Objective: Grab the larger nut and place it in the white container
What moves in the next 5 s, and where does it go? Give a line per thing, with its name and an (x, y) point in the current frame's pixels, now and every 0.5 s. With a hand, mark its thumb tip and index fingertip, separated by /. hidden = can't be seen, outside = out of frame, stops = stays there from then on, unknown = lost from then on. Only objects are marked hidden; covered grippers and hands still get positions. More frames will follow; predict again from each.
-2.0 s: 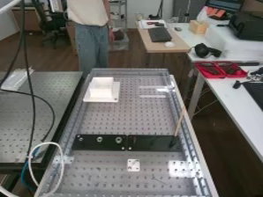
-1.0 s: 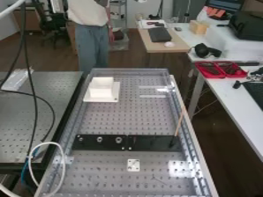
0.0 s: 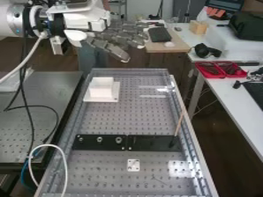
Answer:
white and grey robot hand: (115, 35)/(142, 25) (99, 88)/(125, 81) (92, 116)/(118, 113) (93, 133)/(107, 128) (94, 137)/(105, 132) (95, 140)/(104, 136) (97, 141)/(103, 138) stops
human hand in black glove on the left: outside (86, 11)/(93, 9) (84, 21)/(91, 19) (85, 28)/(92, 27) (86, 31)/(92, 30) (88, 33)/(93, 33) (88, 34)/(93, 35) stops
bare human hand on the right: outside (109, 40)/(111, 43) (107, 39)/(108, 42) (104, 39)/(105, 42) (103, 39)/(104, 42) stops

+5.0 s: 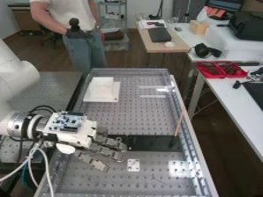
white and grey robot hand: (97, 141)/(103, 139) (97, 140)/(103, 138) (98, 137)/(104, 134) (102, 106)/(108, 103) (106, 84)/(112, 81) (105, 80)/(111, 77) (103, 82)/(111, 80) (103, 82)/(113, 79) (105, 76)/(118, 70) (107, 69)/(123, 61) (114, 61)/(141, 51)
human hand in black glove on the left: (89, 36)/(93, 36) (89, 35)/(93, 36) (90, 30)/(95, 29) (92, 19)/(96, 18) (94, 15)/(98, 14) (94, 18)/(98, 17) (94, 21)/(99, 20) (93, 20)/(98, 18) (91, 13)/(98, 10) (89, 6)/(97, 2) outside
bare human hand on the right: (101, 40)/(103, 43) (101, 40)/(103, 43) (101, 40)/(103, 43) (101, 40)/(103, 43) (101, 40)/(103, 43) (101, 40)/(102, 43) (100, 40)/(102, 43) (103, 40)/(104, 43) (108, 40)/(111, 43) (114, 41)/(117, 43) (138, 33)/(144, 33)

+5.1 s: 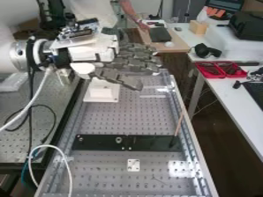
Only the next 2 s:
white and grey robot hand: (115, 59)/(145, 48) (120, 56)/(153, 45) (123, 57)/(157, 46) (122, 57)/(156, 45) (120, 51)/(153, 40)
bare human hand on the right: (144, 31)/(150, 30) (151, 36)/(158, 35) (151, 35)/(158, 33) (137, 35)/(142, 35) outside

